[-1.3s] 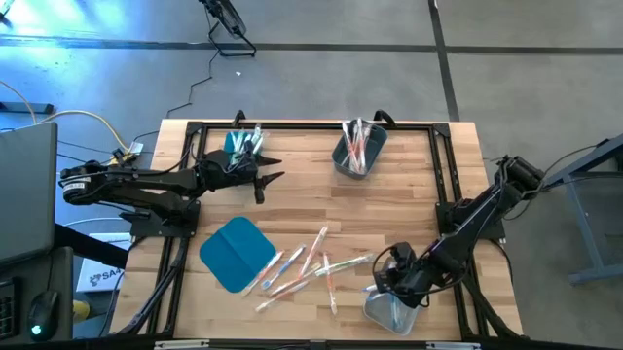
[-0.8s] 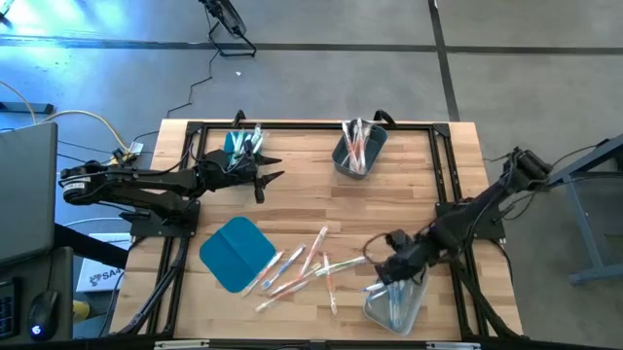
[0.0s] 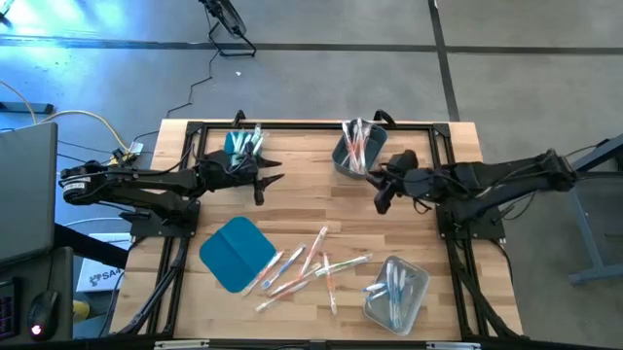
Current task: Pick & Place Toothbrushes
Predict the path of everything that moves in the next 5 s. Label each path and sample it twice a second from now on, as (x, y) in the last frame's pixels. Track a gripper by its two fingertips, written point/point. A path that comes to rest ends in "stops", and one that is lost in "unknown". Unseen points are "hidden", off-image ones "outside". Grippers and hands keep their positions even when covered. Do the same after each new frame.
robot's left gripper: (283, 164)/(285, 174) (281, 170)/(283, 180) (281, 171)/(283, 180) (281, 170)/(283, 179) (281, 170)/(283, 179) (281, 170)/(283, 179) (284, 175)/(287, 183) (284, 197)/(285, 203) (278, 209)/(279, 214) (274, 216)/(275, 221) (277, 224)/(279, 230)
robot's right gripper: (367, 178)/(370, 174) (353, 194)/(354, 190) (358, 181)/(358, 181) (368, 176)/(368, 176) (367, 173)/(367, 173) (367, 170)/(367, 170) (369, 171)/(369, 171) (373, 170)/(373, 170) (374, 173)/(374, 173) (376, 166)/(376, 165) (376, 165)/(376, 165)

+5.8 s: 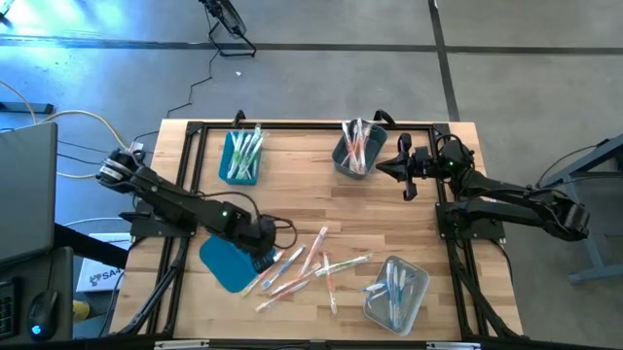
teal plastic lid: (237, 254) (237, 254) (241, 243) (245, 234) stops
wrapped orange toothbrush: (263, 273) (263, 273) (263, 273) (263, 273) (263, 273) (263, 274) (263, 274) (261, 272) (263, 267) (273, 231) (285, 186)
robot's left gripper: (263, 249)/(266, 254) (245, 245)/(248, 250) (249, 240)/(253, 245) (255, 226)/(259, 231) (266, 245)/(269, 250) (270, 260)/(273, 264) (268, 263)/(272, 266) (268, 265)/(270, 267) (274, 264)/(275, 264) (282, 233)/(283, 234) (289, 188)/(290, 189)

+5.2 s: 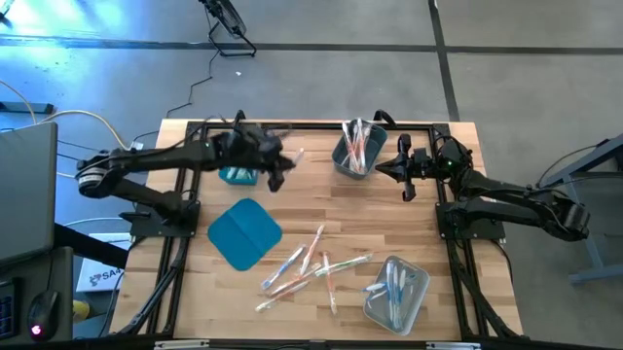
wrapped orange toothbrush: (289, 168) (295, 146) (295, 140) (296, 142) (296, 142) (296, 142) (297, 143) (301, 148) stops
robot's left gripper: (294, 165)/(294, 166) (300, 135)/(300, 136) (299, 134)/(299, 136) (299, 135)/(299, 137) (299, 135)/(299, 137) (299, 136)/(299, 138) (299, 136)/(299, 138) (304, 141)/(304, 143) stops
robot's right gripper: (375, 167)/(375, 167) (374, 157)/(374, 157) (364, 157)/(364, 157) (340, 160)/(340, 160) (319, 153)/(320, 151) (300, 154)/(304, 143) (295, 149)/(299, 138) (295, 148)/(298, 140) stops

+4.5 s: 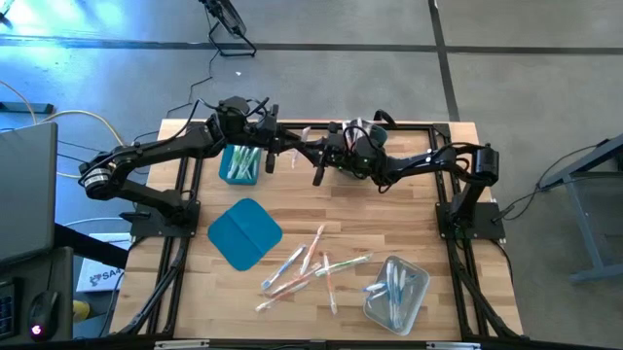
wrapped orange toothbrush: (301, 147) (301, 147) (301, 146) (304, 144) (314, 139) (332, 136) (354, 135) (356, 137) (354, 140) stops
robot's left gripper: (304, 140)/(304, 142) (304, 139)/(304, 143) (304, 136)/(304, 146) (302, 139)/(302, 149) (294, 134)/(294, 143) (266, 149)/(266, 158) (255, 155)/(256, 165) stops
robot's right gripper: (297, 145)/(297, 144) (297, 145)/(297, 144) (297, 145)/(297, 144) (299, 143)/(299, 142) (312, 137)/(312, 136) (327, 129)/(327, 129) (352, 137)/(353, 136) (348, 133)/(349, 133) (345, 139)/(346, 139) (345, 140)/(347, 139) (351, 138)/(358, 136)

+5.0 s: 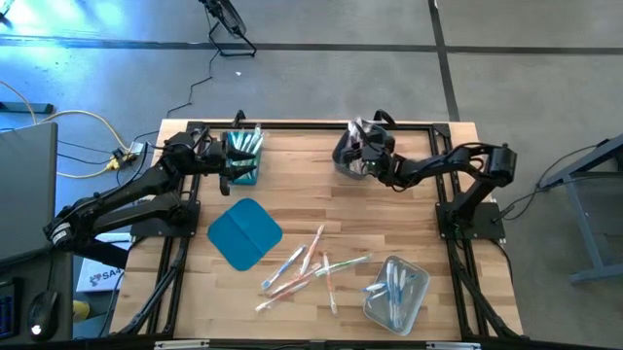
robot's right gripper: (351, 138)/(358, 136) (345, 139)/(352, 136) (327, 160)/(331, 155) (322, 175)/(325, 169) (317, 192)/(319, 185) (309, 193)/(310, 184) (302, 208)/(301, 199) (306, 227)/(304, 219) (317, 231)/(314, 224) (318, 237)/(316, 230) (321, 233)/(319, 226)

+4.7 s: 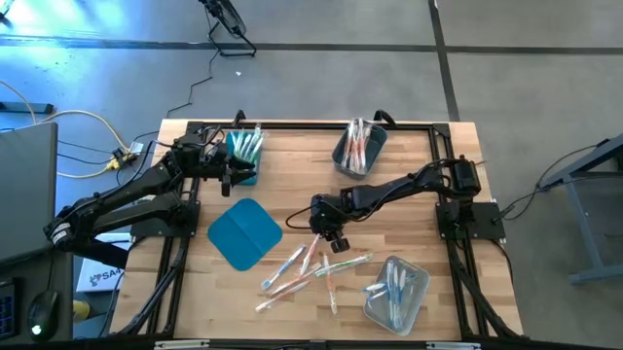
wrapped orange toothbrush: (311, 250) (312, 244) (312, 238) (312, 228) (322, 195) (342, 167) (354, 155) (354, 139) (356, 130) stops
wrapped blue toothbrush: (283, 267) (279, 263) (275, 258) stops
robot's right gripper: (320, 238)/(317, 231) (322, 233)/(320, 226) (325, 230)/(325, 229) (329, 226)/(329, 226) (338, 198)/(338, 198) (363, 176)/(363, 176) (372, 178)/(372, 178) (363, 161)/(363, 161) (361, 149)/(361, 149) stops

